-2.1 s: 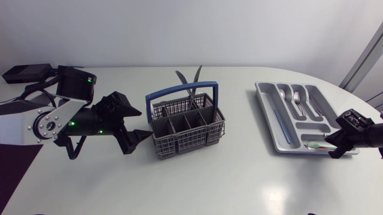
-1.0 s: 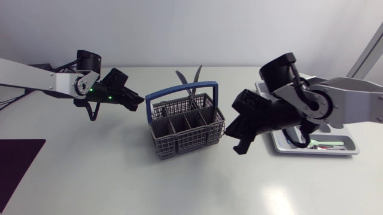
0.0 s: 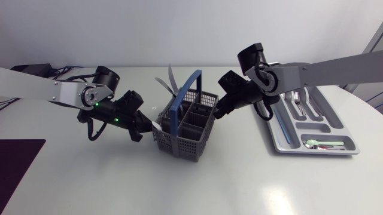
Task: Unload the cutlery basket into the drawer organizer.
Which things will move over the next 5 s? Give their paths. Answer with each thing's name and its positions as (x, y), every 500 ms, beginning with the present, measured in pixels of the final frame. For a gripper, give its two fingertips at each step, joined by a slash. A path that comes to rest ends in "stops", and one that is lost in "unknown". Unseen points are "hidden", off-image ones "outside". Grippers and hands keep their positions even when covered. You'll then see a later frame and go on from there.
gray cutlery basket with blue handle: (186, 121) (193, 127) (193, 127) (193, 127) (191, 125) (188, 119) (186, 116) (187, 116) (188, 120) (186, 127) (185, 128)
slender silver table knife: (174, 99) (167, 113) (167, 113) (167, 113) (166, 112) (164, 114) (165, 119) (166, 119) (166, 122) (167, 134) (168, 136)
shiny wide-bladed table knife: (177, 93) (165, 110) (165, 110) (165, 110) (162, 109) (160, 110) (163, 115) (164, 116) (164, 120) (163, 132) (163, 134)
robot's left gripper: (155, 132)/(155, 132) (174, 154)/(174, 154) (130, 115)/(130, 115) (152, 99)/(152, 99) (162, 104)/(162, 104) (151, 118)/(151, 118) (150, 126)/(150, 126) (147, 113)/(147, 113) (153, 119)/(153, 119) (148, 136)/(148, 136) (145, 133)/(145, 133)
robot's right gripper: (212, 107)/(212, 107) (201, 99)/(201, 99) (228, 105)/(228, 105) (232, 142)/(232, 142) (217, 143)/(217, 143) (217, 119)/(217, 119) (220, 108)/(220, 108) (225, 113)/(225, 113) (220, 117)/(220, 117) (219, 120)/(219, 120) (219, 117)/(219, 117)

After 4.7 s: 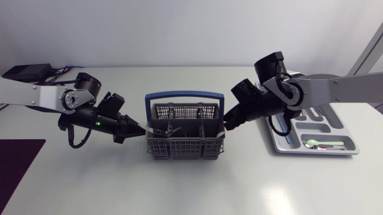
slender silver table knife: (168, 136) (168, 136) (168, 136) (168, 136) (168, 136) (168, 136) (167, 136) (166, 134) (163, 120) (162, 100) (172, 93)
robot's left gripper: (147, 136)/(147, 136) (135, 124)/(135, 126) (126, 121)/(128, 125) (128, 134)/(130, 140) (129, 135)/(131, 141) (131, 138)/(132, 144) (135, 141)/(136, 146) (136, 142)/(137, 147) (135, 130)/(138, 143) (137, 107)/(143, 129) (154, 104)/(159, 130)
robot's right gripper: (218, 119)/(218, 119) (227, 113)/(228, 112) (235, 120)/(243, 112) (200, 142)/(205, 129) (177, 143)/(182, 130) (167, 141)/(171, 128) (164, 141)/(166, 132) (162, 133)/(162, 131) (160, 123)/(160, 123) (158, 84)/(158, 84) (166, 77)/(166, 77)

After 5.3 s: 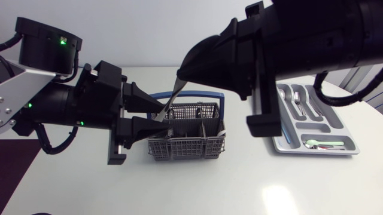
slender silver table knife: (177, 88) (177, 76) (177, 63) (173, 54) (165, 49) (160, 49) (158, 50) (155, 51) (196, 46) (247, 39) (336, 57)
robot's left gripper: (167, 115)/(169, 132) (172, 124)/(173, 127) (173, 107)/(174, 109) (176, 92)/(177, 93) (172, 86)/(173, 87) (173, 86)/(173, 86) (172, 89)/(172, 89) (170, 89)/(170, 89) (166, 81)/(164, 84) (128, 49)/(127, 44) (127, 71)/(139, 74)
robot's right gripper: (173, 75)/(173, 75) (177, 75)/(177, 75) (194, 44)/(208, 24) (171, 66)/(188, 55) (156, 64)/(169, 57) (149, 66)/(156, 62) (146, 61)/(150, 59) (148, 56)/(149, 55) (150, 58)/(151, 58) (241, 43)/(241, 43) (329, 62)/(330, 62)

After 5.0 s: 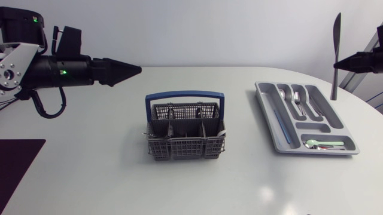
slender silver table knife: (336, 57) (340, 81) (331, 96) (326, 101) (320, 106) (318, 108) (318, 108) (318, 108) hidden hidden hidden
shiny wide-bladed table knife: (168, 139) (168, 139) (168, 139) (168, 139) (168, 139) (168, 139) (168, 139) (168, 139) (168, 137) (169, 133) (169, 130)
robot's left gripper: (127, 71)/(139, 74) (129, 78)/(145, 87) (130, 82)/(147, 93) (126, 86)/(144, 100) (122, 93)/(139, 113) (123, 115)/(136, 141) (137, 118)/(146, 145) (152, 129)/(158, 154) (162, 123)/(166, 140) (169, 125)/(170, 130) (167, 122)/(168, 127)
robot's right gripper: (329, 62)/(330, 62) (336, 84)/(337, 84) (328, 97)/(328, 97) (321, 101)/(321, 101) (318, 99)/(330, 99) (303, 88)/(320, 84) (259, 111)/(274, 95) (243, 125)/(257, 107) (243, 131)/(256, 112) (241, 132)/(255, 114) (241, 136)/(254, 117)

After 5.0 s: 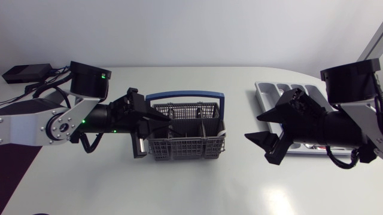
shiny wide-bladed table knife: (169, 130) (162, 136) (160, 139) (160, 140) (160, 140) (161, 137) (166, 128) (172, 116) (181, 86) (196, 56) (201, 69)
robot's left gripper: (167, 122)/(168, 127) (162, 126)/(163, 134) (150, 130)/(151, 140) (143, 133)/(145, 142) (150, 135)/(151, 144) (158, 136)/(158, 143) (164, 132)/(164, 132) (172, 119)/(172, 119) (185, 89)/(185, 89) (199, 67)/(199, 67) (203, 76)/(203, 76)
robot's right gripper: (241, 136)/(254, 117) (241, 137)/(253, 119) (241, 139)/(253, 121) (237, 142)/(249, 124) (234, 142)/(246, 124) (232, 143)/(244, 125) (232, 142)/(244, 124) (233, 141)/(245, 122) (223, 129)/(233, 107) (208, 127)/(216, 105) (199, 120)/(206, 99)

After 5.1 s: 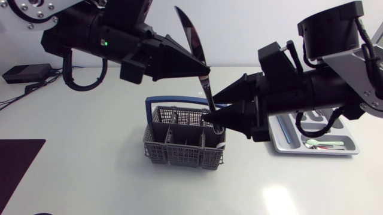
shiny wide-bladed table knife: (202, 71) (202, 71) (214, 80) (263, 82) (299, 87) (330, 94) (331, 96) (323, 106) (320, 109) stops
robot's left gripper: (204, 77)/(204, 77) (204, 77)/(204, 77) (198, 26)/(206, 34) outside (173, 19)/(193, 33) (191, 71)/(207, 91) (196, 76)/(212, 97) (198, 90)/(211, 113) (206, 102)/(217, 129) (213, 127)/(220, 151) (213, 138)/(218, 156)
robot's right gripper: (198, 119)/(205, 101) (198, 110)/(199, 108) (204, 116)/(205, 114) (251, 121)/(251, 120) (312, 99)/(314, 99) (324, 106)/(325, 106) (327, 104)/(328, 104) (318, 112)/(327, 112) (317, 108)/(334, 106) (307, 113)/(325, 109) (298, 117)/(316, 113)

